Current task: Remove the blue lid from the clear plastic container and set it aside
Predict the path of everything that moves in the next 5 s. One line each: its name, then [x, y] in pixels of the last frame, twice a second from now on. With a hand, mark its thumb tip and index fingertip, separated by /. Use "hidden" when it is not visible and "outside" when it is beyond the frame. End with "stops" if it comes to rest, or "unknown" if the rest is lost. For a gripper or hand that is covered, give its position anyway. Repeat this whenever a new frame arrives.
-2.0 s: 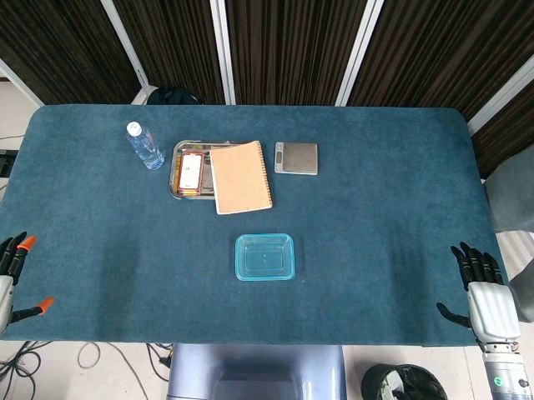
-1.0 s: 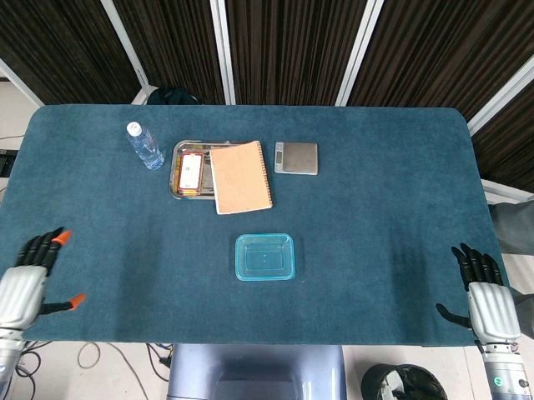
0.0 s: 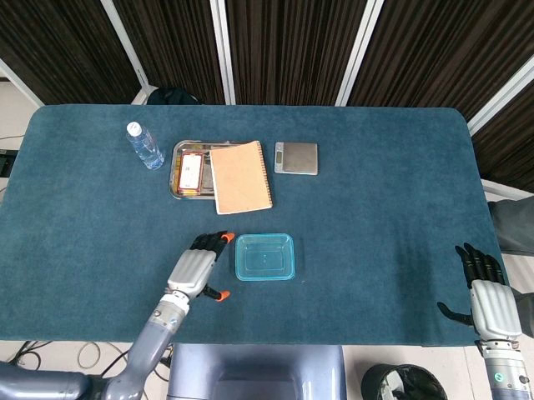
blue plastic lid: [264, 257] [264, 257] [266, 256] [271, 252] [275, 253] [279, 258] [284, 271] [288, 276] stops
clear plastic container: [264, 258] [264, 258] [266, 257] [271, 253] [275, 254] [279, 259] [284, 272] [288, 276] stops
left hand: [228, 293]/[233, 235] [243, 285]/[247, 229] [262, 282]/[266, 226] [267, 277]/[277, 226] [264, 277]/[284, 228] [267, 280]/[288, 232] [271, 293]/[295, 246] [275, 297]/[299, 250] stops
right hand: [438, 303]/[456, 247] [437, 303]/[456, 247] [437, 303]/[454, 247] [435, 303]/[451, 246] [403, 299]/[410, 242] [358, 304]/[358, 249] [333, 312]/[333, 257] [316, 313]/[321, 257] [307, 308]/[315, 252] [302, 308]/[310, 252] [300, 306]/[310, 249]

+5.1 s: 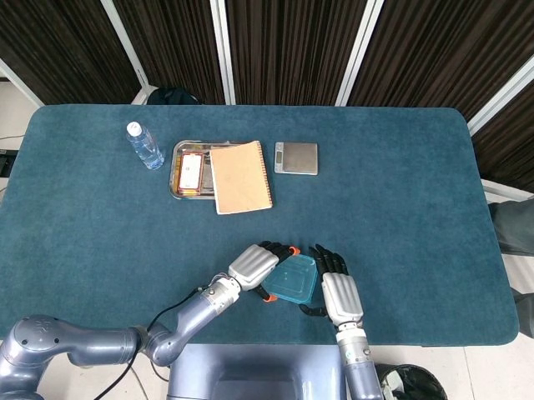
blue plastic lid: [289, 276] [290, 274] [291, 273] [292, 272] [293, 272] stops
right hand: [300, 306]/[310, 248] [301, 302]/[313, 245] [302, 301]/[315, 242] [303, 299]/[317, 240] [302, 292]/[320, 233] [303, 284]/[326, 226] [314, 290]/[328, 232] [313, 293]/[317, 247] [308, 294]/[310, 253] [310, 294]/[307, 260] [309, 281]/[308, 265]

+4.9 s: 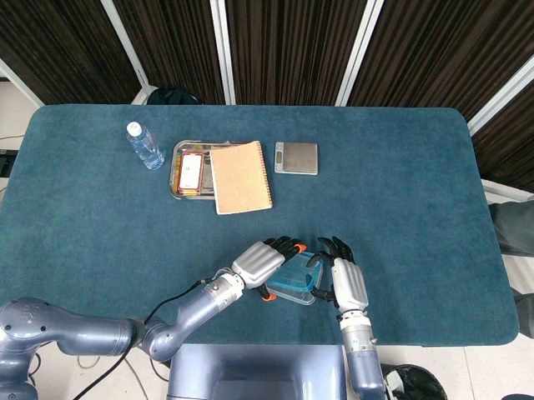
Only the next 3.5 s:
blue plastic lid: [295, 270] [297, 262] [300, 262] [301, 267] [315, 248] [345, 241] [358, 235] [357, 234]
clear plastic container: [293, 278] [291, 282] [291, 287] [275, 311] [278, 305] stops
left hand: [275, 297]/[305, 248] [271, 292]/[302, 242] [273, 282]/[303, 228] [269, 273]/[297, 217] [254, 262]/[279, 204] [221, 254]/[240, 192] [179, 255]/[191, 191] [154, 260]/[159, 194]
right hand: [308, 282]/[308, 265] [312, 278]/[310, 266] [314, 272]/[311, 263] [315, 262]/[316, 250] [324, 241]/[326, 229] [355, 236]/[359, 216] [376, 239]/[382, 202] [381, 244]/[388, 202]

